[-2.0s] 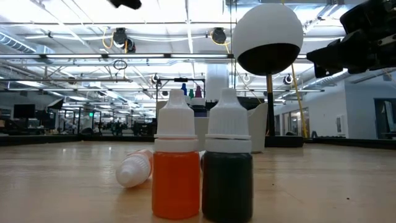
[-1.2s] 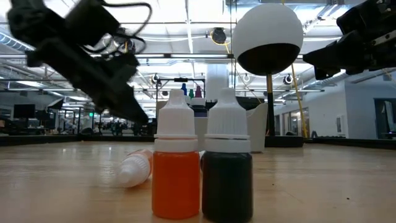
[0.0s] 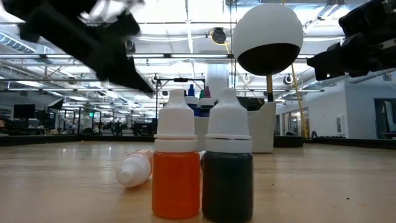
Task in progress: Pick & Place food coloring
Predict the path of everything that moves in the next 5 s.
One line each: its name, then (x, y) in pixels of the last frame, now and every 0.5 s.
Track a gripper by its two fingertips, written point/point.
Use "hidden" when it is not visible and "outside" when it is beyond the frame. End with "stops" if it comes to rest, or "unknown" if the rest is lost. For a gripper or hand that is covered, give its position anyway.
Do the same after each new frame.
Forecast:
small dark green dropper bottle: (228, 161) (226, 161) (228, 161) (227, 161) (228, 161) (227, 161) (227, 161) (227, 161) (224, 160) (229, 97) hidden
robot's left gripper: (158, 95)/(158, 95) (121, 11)/(121, 11) (114, 62)/(114, 62) (113, 73)/(113, 73) (114, 69)/(114, 69) stops
robot's right gripper: (310, 59)/(310, 59) (300, 51)/(300, 51) (288, 47)/(288, 47) outside outside/(181, 24) (224, 129)/(204, 127) (218, 121)/(202, 122) (217, 160)/(201, 150) (203, 148)/(194, 142) (206, 114)/(202, 115) outside

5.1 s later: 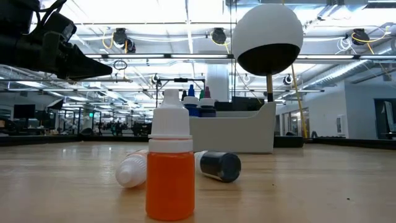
small dark green dropper bottle: hidden hidden hidden (316, 33) (311, 41) (269, 30) (248, 65) (227, 99) hidden hidden hidden
robot's right gripper: outside outside outside (318, 20)/(315, 24) (313, 29)/(311, 33) (267, 19)/(266, 22) (225, 59)/(226, 61) (223, 103)/(224, 103) (217, 124)/(218, 124) (218, 133)/(220, 133) (217, 132)/(221, 132)

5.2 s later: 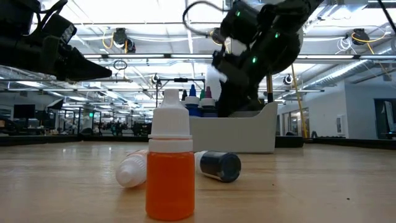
small orange dropper bottle: (171, 160) (171, 160) (171, 160) (171, 160) (171, 160) (171, 160) (171, 160) (161, 161) (140, 163) (140, 163) (146, 161)
robot's left gripper: (114, 72)/(113, 72) (113, 75)/(113, 74) (113, 75)/(112, 74) (113, 74)/(112, 72) (137, 20)/(136, 20) outside (214, 43)/outside (197, 104)/(174, 85) (204, 140)/(170, 128) (176, 162)/(126, 163) (173, 160)/(146, 161)
robot's right gripper: (216, 118)/(220, 119) (245, 29)/(245, 32) (296, 39)/(296, 40) (304, 59)/(304, 59) (304, 64)/(304, 64) stops

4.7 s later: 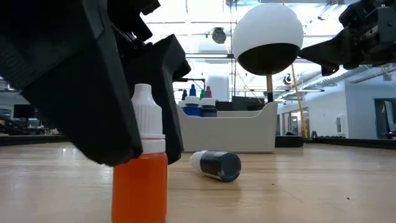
small orange dropper bottle: (140, 163) (149, 160) (150, 160) (217, 60) (263, 41) (252, 84) (250, 102) (246, 117) (242, 122) (242, 122) hidden
robot's left gripper: (179, 160)/(133, 162) (171, 159)/(155, 160) (173, 157)/(156, 158) (240, 17)/(237, 8) (264, 57)/(266, 57) (252, 87)/(251, 88) (251, 109)/(250, 111) (250, 121)/(250, 123) (247, 123)/(247, 124) stops

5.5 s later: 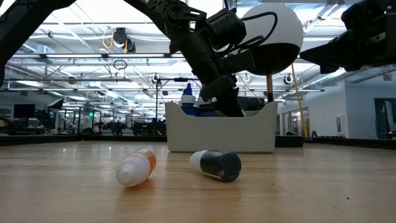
robot's left gripper: (246, 123)/(246, 124) (250, 130)/(250, 132) (249, 130)/(249, 132) (229, 47)/(230, 44) outside (55, 62)/(54, 61) outside outside outside outside (142, 2)/(140, 5)
robot's right gripper: (307, 68)/(307, 68) (307, 68)/(307, 68) (306, 67)/(306, 67) (306, 67)/(306, 67) (306, 64)/(306, 64) (306, 60)/(306, 60) (306, 61)/(306, 61) (306, 59)/(306, 59) (306, 59)/(306, 59) (305, 51)/(305, 51) (305, 28)/(299, 35)

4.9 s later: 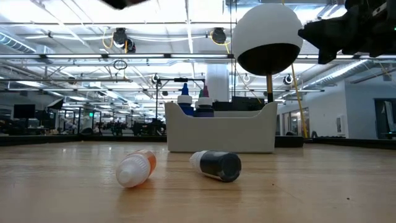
small dark red dropper bottle: (132, 1) (174, 6) (205, 8) (216, 19) (225, 27) (228, 25) (228, 22) (228, 20) hidden hidden hidden
robot's left gripper: (127, 11)/(124, 14) (175, 14)/(175, 18) (202, 15)/(201, 19) (210, 23)/(210, 26) (218, 37)/(217, 40) (228, 32)/(227, 35) (228, 33)/(227, 36) outside outside outside outside
robot's right gripper: (306, 36)/(303, 39) (282, 6)/(273, 15) (243, 9)/outside (235, 16)/(234, 5) (236, 26)/(233, 11) (235, 28)/(233, 14) (230, 26)/(229, 21) (236, 10)/(235, 6) outside outside outside

